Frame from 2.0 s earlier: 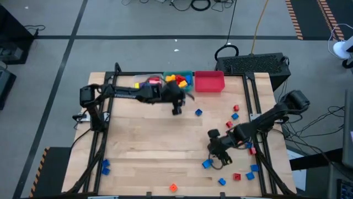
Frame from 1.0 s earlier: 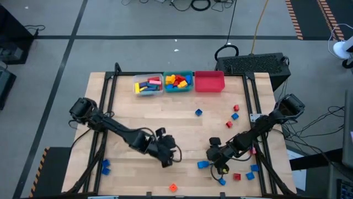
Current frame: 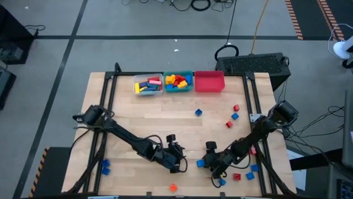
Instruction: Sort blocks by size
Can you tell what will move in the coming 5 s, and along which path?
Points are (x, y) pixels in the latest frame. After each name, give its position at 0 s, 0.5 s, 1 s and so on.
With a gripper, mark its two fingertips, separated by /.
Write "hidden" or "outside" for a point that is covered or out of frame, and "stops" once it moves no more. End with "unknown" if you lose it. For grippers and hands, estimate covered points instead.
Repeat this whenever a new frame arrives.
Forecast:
large blue block: (202, 163) (196, 156) (191, 152) (190, 150) (188, 131) (184, 101) (179, 91) (176, 84) stops
robot's left gripper: (186, 149)/(186, 155) (188, 150)/(189, 158) (187, 143)/(189, 158) (188, 146)/(189, 154) (186, 135)/(187, 140) (183, 87)/(186, 91) (175, 74)/(179, 78) (173, 78)/(179, 84) (171, 80)/(178, 89) (169, 86)/(176, 95) (166, 88)/(173, 97)
robot's right gripper: (204, 166)/(202, 159) (197, 156)/(197, 152) (192, 155)/(191, 151) (189, 153)/(189, 150) (193, 146)/(194, 137) (200, 136)/(203, 128) (204, 129)/(208, 121) (202, 115)/(207, 108) (196, 115)/(202, 105) (196, 113)/(201, 106) (198, 111)/(200, 109)

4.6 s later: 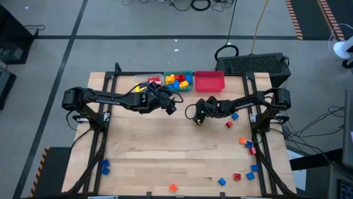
robot's left gripper: (168, 87)/(175, 96) (166, 87)/(173, 96) (170, 89)/(176, 98) (175, 95)/(179, 104) (174, 94)/(179, 104) (174, 93)/(178, 103) (173, 95)/(178, 104) (158, 113)/(161, 122) (128, 141)/(132, 151) (116, 154)/(121, 165) (103, 155)/(108, 165)
robot's right gripper: (196, 113)/(201, 107) (198, 111)/(200, 108) (201, 94)/(203, 91) (210, 81)/(214, 79) (210, 80)/(214, 77) (206, 81)/(211, 77) (197, 101)/(200, 96) (196, 118)/(198, 112) (199, 122)/(201, 116) stops

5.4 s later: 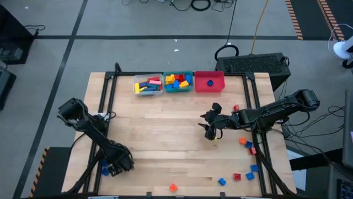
small blue cube: (106, 163) hidden hidden hidden (177, 127) (184, 125) (184, 124) (184, 123) (189, 120) (197, 96) (206, 83)
robot's left gripper: (105, 158)/(109, 168) (107, 158)/(109, 162) (124, 151)/(126, 156) (159, 139)/(160, 143) (180, 123)/(182, 127) (187, 126)/(188, 129) (187, 126)/(188, 130) (186, 123)/(187, 128) (184, 118)/(186, 126) (168, 118)/(172, 127) (144, 132)/(148, 142)
robot's right gripper: (198, 124)/(200, 117) (197, 123)/(199, 117) (186, 133)/(187, 126) (184, 136)/(184, 129) (184, 135)/(185, 126) (184, 130)/(186, 120) (183, 131)/(184, 125) (183, 127)/(184, 122) (187, 122)/(188, 117) (194, 97)/(197, 93) (204, 83)/(207, 80)

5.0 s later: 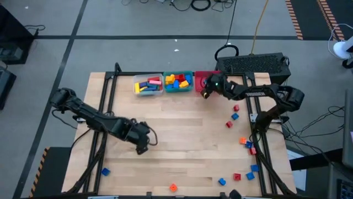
small blue cube: (106, 171) (106, 171) (106, 171) hidden hidden hidden (146, 149) (167, 137) (177, 130) (181, 131) (182, 130)
robot's left gripper: (144, 132)/(148, 142) (135, 140)/(139, 150) (126, 151)/(126, 163) (111, 168)/(108, 180) (104, 165)/(101, 177) (112, 166)/(111, 171) (144, 147)/(145, 153) (170, 134)/(170, 139) (179, 125)/(180, 130) (184, 128)/(185, 133) (185, 127)/(186, 133)
robot's right gripper: (204, 83)/(207, 80) (205, 81)/(210, 77) (196, 90)/(201, 84) (193, 96)/(197, 89) (193, 96)/(197, 89) (193, 99)/(196, 92) (191, 123)/(192, 114) (185, 140)/(184, 130) (183, 139)/(182, 129) (183, 137)/(182, 127) (182, 134)/(181, 126)

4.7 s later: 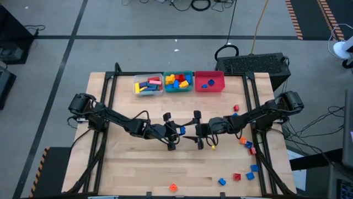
small blue cube: (182, 130) (182, 130) (186, 120) (198, 95) (208, 83) (211, 86) stops
robot's left gripper: (184, 128)/(185, 133) (185, 127)/(186, 133) (183, 121)/(185, 130) (180, 116)/(184, 126) stops
robot's right gripper: (183, 136)/(182, 126) (182, 134)/(181, 127) (182, 126)/(182, 122) (197, 91)/(199, 87) (208, 80)/(212, 77) (212, 87)/(217, 82) (227, 97)/(232, 94) (234, 105)/(239, 103) (232, 109)/(238, 107) (231, 107)/(233, 106) (216, 100)/(218, 98)

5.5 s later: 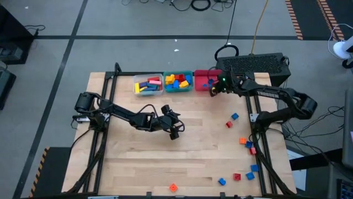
robot's left gripper: (181, 115)/(184, 124) (180, 114)/(184, 124) (180, 114)/(184, 124) (180, 114)/(184, 124) (180, 115)/(183, 124) (180, 115)/(183, 124) (180, 115)/(183, 124) (180, 114)/(184, 124) (190, 131)/(188, 141) (191, 137)/(189, 145) (191, 137)/(189, 145)
robot's right gripper: (213, 86)/(216, 85) (213, 83)/(218, 81) (223, 99)/(228, 96) (224, 119)/(229, 116) (226, 124)/(231, 120) (227, 126)/(232, 123) (224, 127)/(226, 125) (213, 111)/(214, 109) (211, 84)/(212, 82) (207, 84)/(209, 83) (208, 80)/(210, 79)

